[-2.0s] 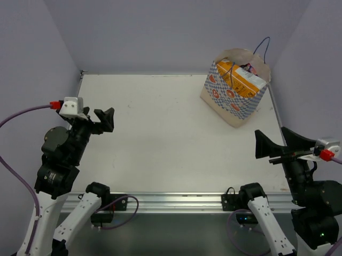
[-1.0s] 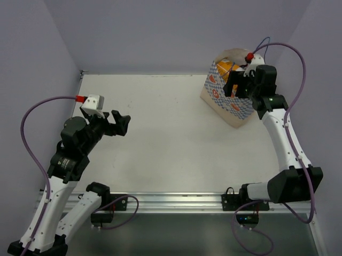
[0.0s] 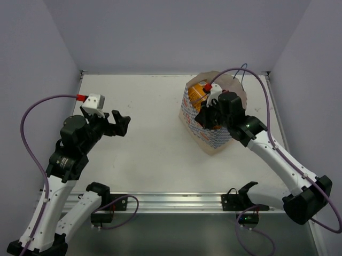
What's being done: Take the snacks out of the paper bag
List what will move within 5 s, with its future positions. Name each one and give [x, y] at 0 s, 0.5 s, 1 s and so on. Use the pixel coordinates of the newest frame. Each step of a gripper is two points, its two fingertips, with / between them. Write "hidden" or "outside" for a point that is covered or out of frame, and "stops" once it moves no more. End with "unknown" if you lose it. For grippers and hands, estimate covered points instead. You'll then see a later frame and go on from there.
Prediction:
checkered paper bag: [213, 111] [207, 116] [206, 117] [206, 117] [206, 117] [206, 117] [207, 117] [211, 115] [212, 119] stops
purple candy packet: [225, 96] hidden [221, 106] [221, 106] [221, 106] [221, 106] [222, 106] [224, 102] [220, 104] stops
orange chip bag: [209, 105] [205, 112] [204, 113] [204, 113] [204, 113] [204, 113] [206, 112] [205, 115] [206, 121] [206, 123] [207, 125]
blue Doritos bag: hidden hidden hidden hidden hidden hidden hidden [215, 107] [215, 113] [215, 115] hidden
robot's left gripper: [110, 114]/[130, 118] [106, 113]/[127, 117] [109, 113]/[130, 117] [113, 112]/[133, 117] [116, 110]/[135, 114] [117, 109]/[136, 114] [118, 107]/[137, 112] [142, 93]/[159, 98] [190, 108]/[207, 112] [203, 105]/[218, 106] [215, 108]/[217, 108]
robot's right gripper: [195, 118]/[196, 118] [185, 122]/[200, 116] [236, 91]/[253, 93] [229, 95]/[238, 95] [234, 90]/[250, 90] [228, 101]/[244, 101] [235, 98]/[236, 98] [237, 90]/[237, 90] [232, 90]/[232, 90] stops

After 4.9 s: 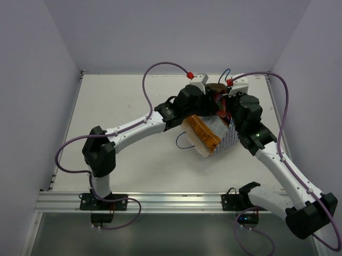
purple candy packet: [220, 106] [210, 104] [132, 91] [129, 98] [127, 102] [123, 106] stops
orange chip bag: [207, 125] [206, 125] [207, 124] [206, 124] [206, 124] [206, 124] [206, 126] [203, 127] [164, 108] [152, 117] [156, 120]
robot's left gripper: [212, 107]/[219, 108] [206, 104]/[206, 104] [127, 83]/[127, 83] [126, 94]/[126, 94] [115, 102]/[131, 96] [180, 101]/[198, 102] [198, 109]/[217, 110] [201, 115]/[201, 115] [176, 96]/[176, 96] [145, 106]/[145, 106] [153, 100]/[166, 104]

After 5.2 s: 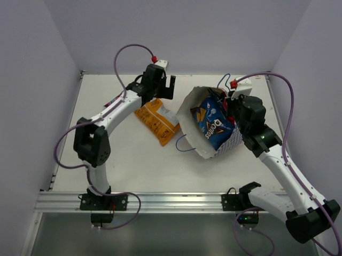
blue Doritos bag: [214, 122] [214, 122] [214, 122] [213, 123] [144, 117] [119, 131] [116, 136] stops
blue Kettle chip bag: [218, 99] [218, 99] [219, 100] [220, 100] [221, 101] [221, 101] [220, 102] [219, 104] [218, 104] [217, 105] [210, 105]
robot's left gripper: [154, 91]/[172, 94] [189, 102]/[206, 103] [202, 111]/[217, 111] [205, 111]/[205, 111] [135, 98]/[135, 98] [106, 127]/[108, 126] [132, 104]/[148, 99] [187, 110]/[202, 110] [204, 109]/[218, 107] [212, 101]/[220, 99] [208, 102]/[208, 102]
robot's right gripper: [229, 98]/[229, 97] [228, 98]/[229, 98] [227, 99]/[227, 99] [228, 100]/[228, 100] [229, 100]/[229, 100] [229, 100]/[229, 100] [228, 101]/[228, 101] [226, 103]/[227, 103] [224, 103]/[225, 103] [221, 105]/[222, 105] [224, 103]/[224, 103]

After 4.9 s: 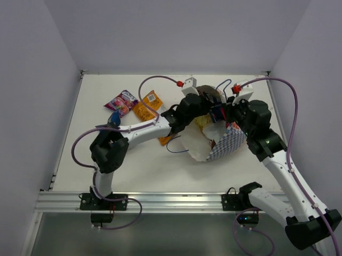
checkered paper bag: [212, 124] [213, 122] [213, 122] [213, 122] [213, 121] [214, 121] [214, 121] [214, 121] [216, 120] [219, 118] [218, 118]
blue Kettle chip bag: [215, 107] [171, 92] [100, 104] [89, 114] [90, 110] stops
pink REAL chip bag: [227, 114] [229, 114] [228, 114] [227, 114] [227, 113] [228, 113] [229, 114] [229, 115] [214, 109] [176, 97] [146, 127]
dark blue Burts chip bag: hidden [227, 145] [227, 145] [227, 146] [227, 145] [228, 145] [227, 145] [225, 145] [226, 144] [233, 141] [233, 141]
robot's left gripper: [210, 103]/[210, 103] [163, 79]/[163, 79] [88, 88]/[88, 88] [88, 102]/[88, 102] [102, 86]/[117, 80] [181, 97]/[195, 97] [215, 117]/[229, 117] [225, 109]/[230, 108] [219, 107]/[219, 107] [172, 80]/[172, 80] [145, 121]/[145, 121]
robot's right gripper: [223, 104]/[223, 104] [230, 102]/[230, 102] [229, 102]/[229, 102] [228, 103]/[228, 103] [227, 103]/[227, 103] [228, 102]/[229, 102] [230, 101]/[230, 101] [229, 102]/[230, 102] [233, 101]/[234, 101] [240, 104]/[240, 104] [241, 104]/[241, 104]

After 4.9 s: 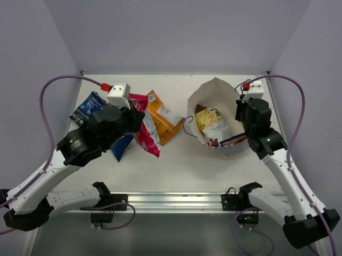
checkered paper bag: [219, 118] [217, 119] [215, 126] [217, 127] [220, 126] [220, 122] [220, 120] [221, 120] [224, 116] [223, 115] [220, 125]
pink REAL chip bag: [144, 124] [155, 149] [156, 146] stops
white, yellow and brown chip bag: [212, 125] [211, 126] [208, 133] [215, 134] [220, 130] [222, 128] [223, 127] [222, 127] [216, 106] [164, 68] [175, 84]
dark blue Burts chip bag: [234, 141] [233, 140] [234, 141] [237, 140] [234, 143] [231, 144] [231, 146] [233, 147] [236, 145] [233, 144] [225, 137]
robot's left gripper: [145, 113]/[145, 113] [155, 133]/[156, 133] [156, 99]/[174, 100] [201, 121]/[215, 126] [206, 128]/[223, 131] [208, 119]/[226, 120] [214, 123]/[223, 123] [218, 122]/[218, 122] [210, 101]/[210, 101] [153, 66]/[153, 66] [169, 78]/[169, 78]
robot's right gripper: [241, 104]/[241, 104] [242, 104]/[242, 104] [242, 99]/[242, 98] [241, 96]/[241, 96] [247, 98]/[247, 98] [244, 101]/[244, 101] [237, 103]/[238, 103] [237, 103]/[238, 103] [244, 104]/[244, 104] [242, 105]/[242, 105] [233, 107]/[234, 107]

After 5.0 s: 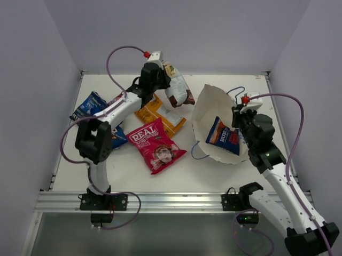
checkered paper bag: [220, 125] [221, 124] [222, 123] [222, 124] [221, 128] [220, 128] [222, 123] [223, 121] [223, 121] [221, 118] [217, 110]
dark blue Burts chip bag: [224, 137] [224, 136] [224, 136] [224, 137] [224, 138] [223, 138] [214, 115] [141, 81] [143, 77] [144, 80] [144, 81]
robot's left gripper: [169, 79]/[169, 79] [166, 85]/[179, 83] [180, 75]/[196, 81] [212, 119]/[225, 129] [209, 123]/[224, 133] [214, 130]/[218, 133] [209, 109]/[210, 110] [132, 76]/[132, 76] [137, 74]/[137, 74] [124, 77]/[136, 71] [100, 70]/[119, 66]
robot's right gripper: [233, 107]/[233, 107] [231, 107]/[232, 107] [231, 106]/[232, 106] [235, 106]/[235, 106] [235, 106]/[236, 106] [234, 107]/[234, 107] [238, 106]/[238, 106] [241, 107]/[241, 107] [238, 107]/[239, 107] [237, 104]/[238, 104] [248, 97]/[248, 97]

